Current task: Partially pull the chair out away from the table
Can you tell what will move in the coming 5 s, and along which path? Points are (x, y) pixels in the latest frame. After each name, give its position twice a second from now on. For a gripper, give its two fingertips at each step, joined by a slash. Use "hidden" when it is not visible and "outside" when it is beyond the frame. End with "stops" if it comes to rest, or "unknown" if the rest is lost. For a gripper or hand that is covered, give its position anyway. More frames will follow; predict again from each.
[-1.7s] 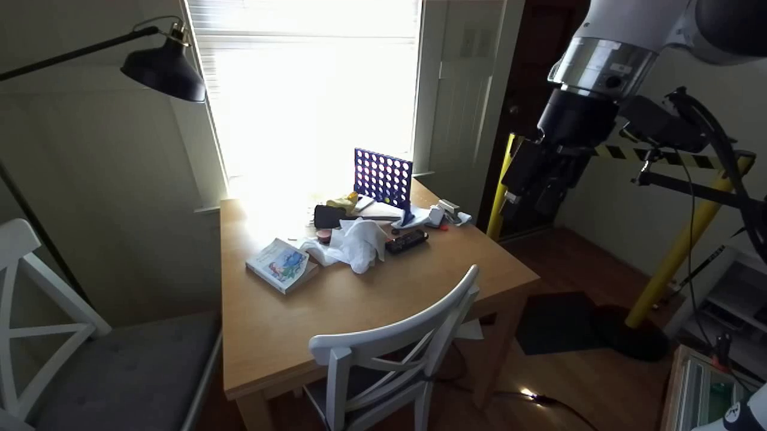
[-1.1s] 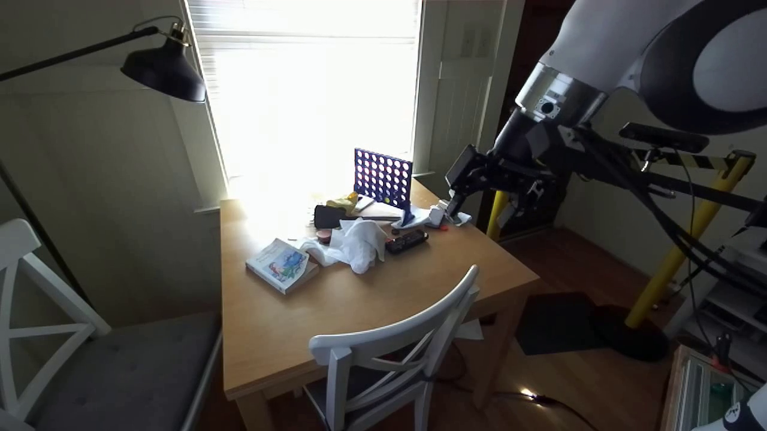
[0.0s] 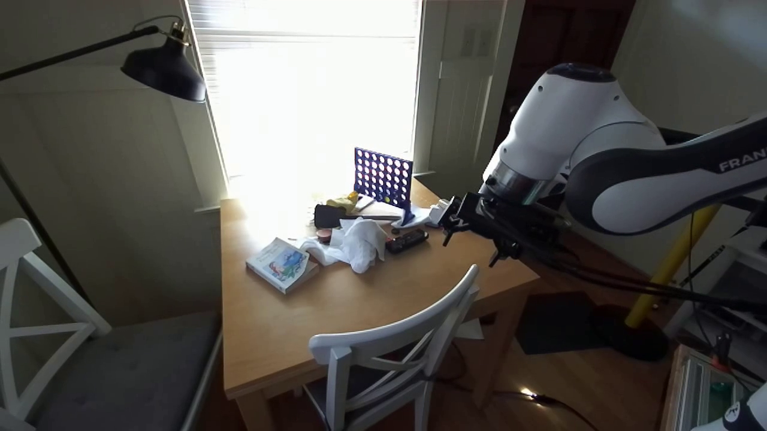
gripper: (489, 263)/(447, 244) (496, 270)/(454, 253) (502, 299)/(461, 278) (475, 314)/(439, 289) (452, 318)/(420, 293) (457, 328)/(423, 303) (455, 328)/(421, 302) (459, 329)/(427, 301) (454, 324)/(429, 301) (447, 320)/(434, 307) (440, 311)/(436, 307)

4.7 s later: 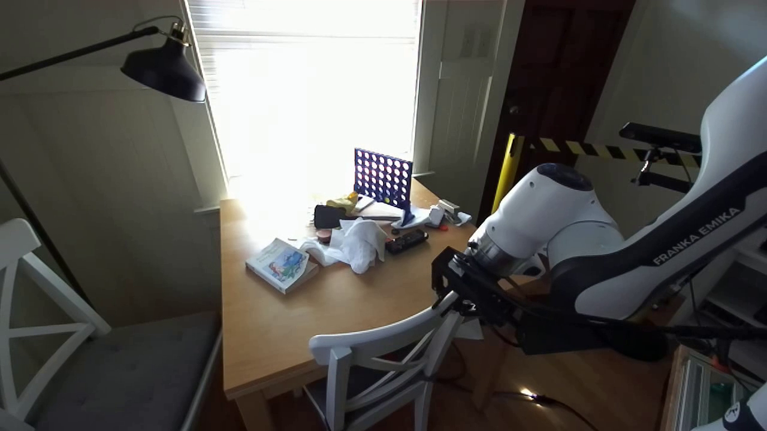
white wooden chair with grey cushion: (386, 357) (386, 357) (386, 357) (386, 357) (386, 357) (386, 358) (388, 364) (391, 375) (394, 385) (397, 393) (401, 400)
gripper: (443, 315)/(435, 307) (444, 315)/(435, 307) (456, 320)/(431, 298) (454, 316)/(433, 298) (451, 316)/(432, 299) (445, 315)/(435, 305) (453, 328)/(442, 318) (460, 352)/(449, 341) (473, 361)/(460, 350) (493, 374)/(478, 363) (499, 381)/(483, 371)

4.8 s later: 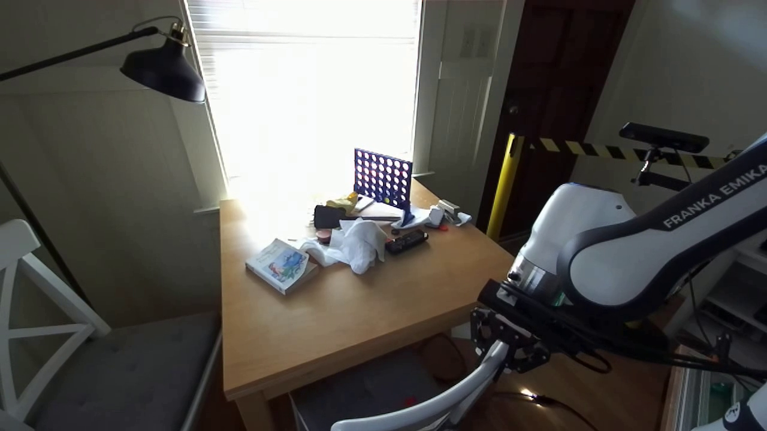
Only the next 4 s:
white wooden chair with grey cushion: (399, 397) (404, 403) (408, 406) (411, 408) stops
gripper: (494, 377)/(479, 367) (504, 385)/(488, 375) (513, 392)/(496, 382) (517, 396)/(500, 386) (521, 399)/(503, 390) (581, 430)/(533, 415) outside/(598, 427) (623, 347)/(555, 333) (577, 270)/(526, 255)

